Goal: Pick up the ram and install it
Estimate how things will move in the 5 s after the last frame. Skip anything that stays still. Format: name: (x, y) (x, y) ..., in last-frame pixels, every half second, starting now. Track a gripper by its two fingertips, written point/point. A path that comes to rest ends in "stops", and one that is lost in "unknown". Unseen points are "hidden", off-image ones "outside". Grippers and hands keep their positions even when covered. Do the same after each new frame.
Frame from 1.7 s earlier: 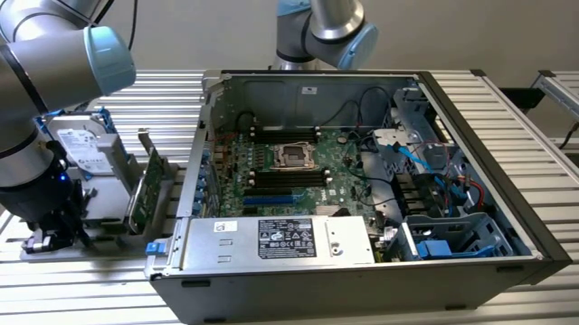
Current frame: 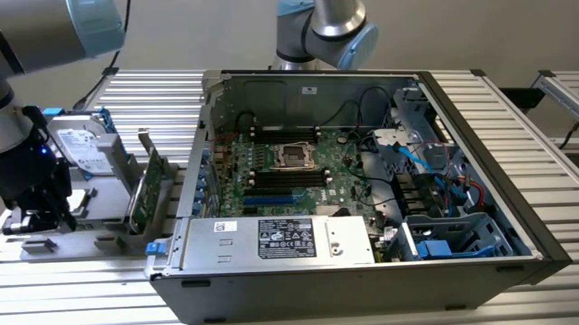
green RAM stick: (59, 229) (60, 220) (62, 212) (66, 203) (74, 196) (84, 189) (95, 182) (104, 172) (111, 163) (121, 156) (134, 150)
gripper: (68, 228)/(67, 230) (68, 220)/(67, 222) (71, 212)/(70, 214) (75, 204)/(74, 206) (84, 197)/(83, 199) (97, 190)/(97, 193) (109, 183)/(108, 185) (116, 174)/(115, 176) (123, 165)/(123, 167) (133, 156)/(133, 158) (148, 150)/(148, 152)

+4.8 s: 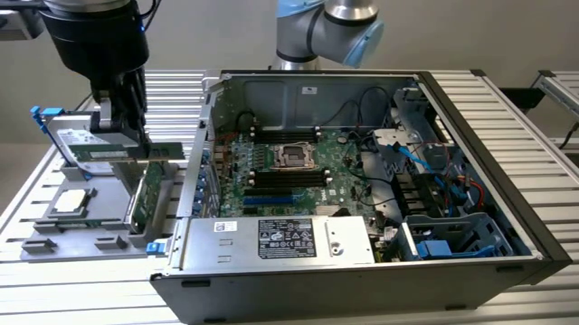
green RAM stick: (128, 153) (143, 147) (159, 142) (178, 139) (198, 137) (216, 135) (232, 131) (247, 127) (262, 124) (271, 122) (279, 121)
gripper: (142, 152)/(141, 154) (158, 147)/(157, 149) (174, 143)/(173, 145) (191, 140)/(190, 142) (208, 138)/(208, 140) (225, 135)/(225, 137) (243, 133)/(243, 135) (258, 129)/(258, 131) (271, 125)/(271, 126) (282, 121)/(283, 123) (290, 118)/(291, 119)

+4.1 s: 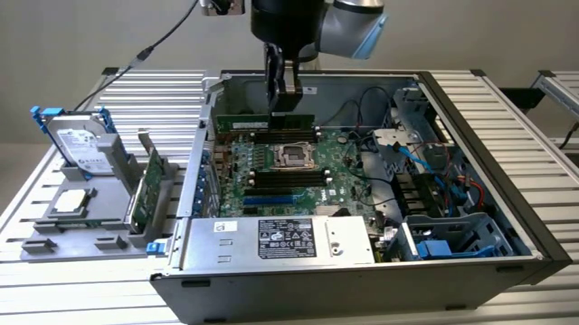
green RAM stick: (265, 123) (273, 122) (280, 121) (288, 120) (295, 118) stops
gripper: (273, 124)/(274, 126) (284, 120)/(285, 122) (292, 118)/(292, 119) (299, 117)/(300, 118) (305, 117)/(305, 119) stops

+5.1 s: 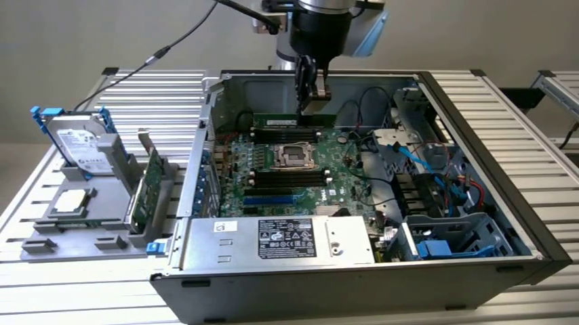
green RAM stick: (295, 121) (294, 126) (294, 132) (293, 137) (293, 142) (292, 146) (292, 150) (291, 155) (290, 159) (291, 162) (291, 165)
gripper: (303, 121)/(303, 122) (301, 125)/(301, 127) (300, 130)/(301, 131) (300, 136)/(301, 137) (300, 141)/(301, 143) (301, 146)/(301, 148) (301, 151)/(301, 152) (301, 154)/(301, 156) (297, 158)/(298, 159) (297, 161)/(297, 163) (296, 165)/(297, 166)

